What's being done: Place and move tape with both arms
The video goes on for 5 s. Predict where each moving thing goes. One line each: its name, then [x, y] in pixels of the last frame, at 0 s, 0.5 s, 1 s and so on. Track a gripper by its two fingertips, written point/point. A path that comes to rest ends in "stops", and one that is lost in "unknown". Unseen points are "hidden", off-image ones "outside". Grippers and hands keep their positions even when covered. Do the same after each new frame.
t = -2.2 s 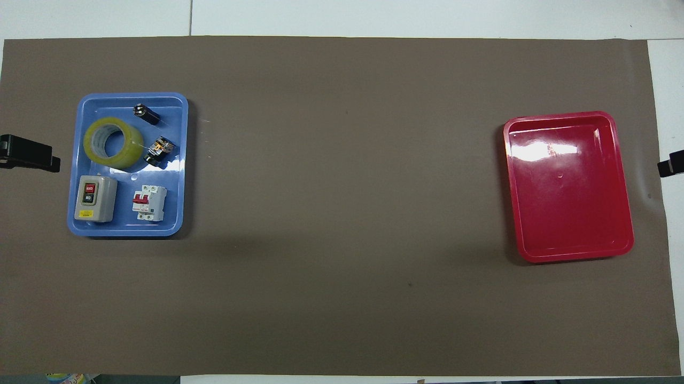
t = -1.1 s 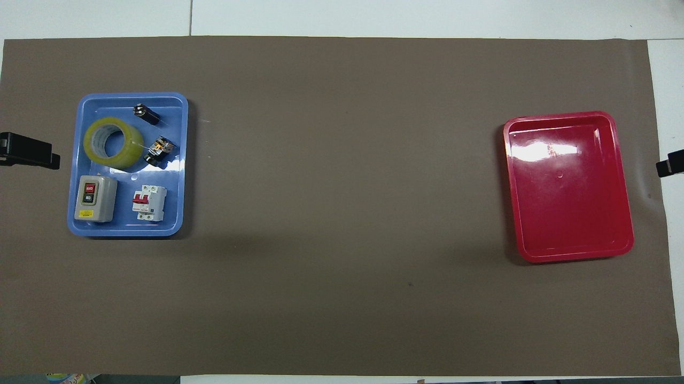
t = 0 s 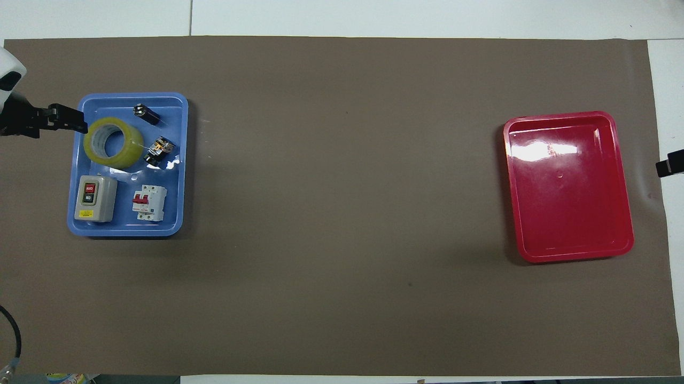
yellow tape roll: [113, 143] [113, 143] [113, 143] [113, 143] [116, 139] [180, 142] [297, 162] [347, 177] [353, 185] stops
robot's left gripper: [80, 126]/[35, 131] [102, 136]/[62, 140] [105, 142]/[75, 145] [104, 148]/[94, 150] [80, 140]/[71, 141] [169, 140]/[160, 141] [286, 162]/[277, 165] [338, 182]/[330, 183] [341, 167]/[308, 176] [238, 159]/[191, 166] [131, 153]/[79, 159]
robot's right gripper: outside/[663, 169] outside/[663, 169] outside/[662, 169] outside/[661, 169] outside/[661, 169] outside/[661, 169] outside/[667, 169] outside/[664, 169] outside/[648, 164] [520, 138]/[468, 142] [425, 149]/[383, 148]

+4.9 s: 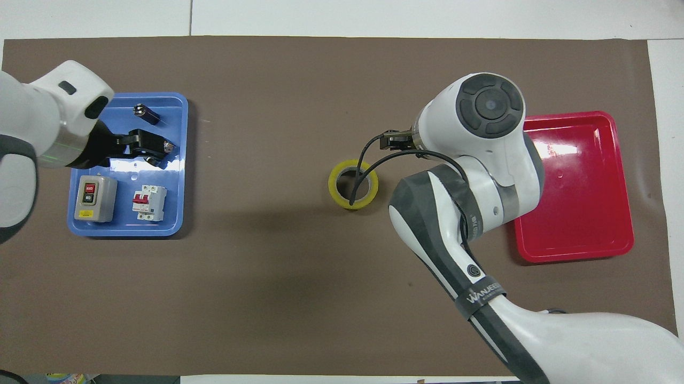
yellow tape roll: [353, 185] [353, 185] [353, 185] [353, 185] [365, 180] [399, 168] [501, 158] [564, 174] [579, 178] [569, 183] [563, 188]
robot's left gripper: [156, 151]/[106, 159] [63, 162]/[5, 168] [48, 182]/outside [43, 173]/outside [44, 167]/outside stops
robot's right gripper: [437, 144]/[393, 144] [388, 171]/[349, 168] [397, 176]/[359, 176] [393, 181]/[367, 182] [376, 185]/[368, 186] [421, 166]/[412, 166] [530, 154]/[520, 155] [595, 167]/[586, 169] [605, 171]/[597, 173] [594, 178]/[586, 180] [595, 176]/[577, 180]

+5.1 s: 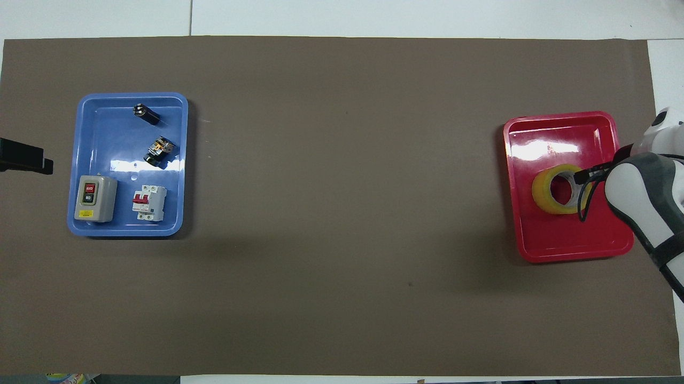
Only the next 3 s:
robot's right gripper: [601, 172]/[577, 177] [661, 147]/[615, 158] outside/[663, 175] outside outside outside/[682, 167] outside

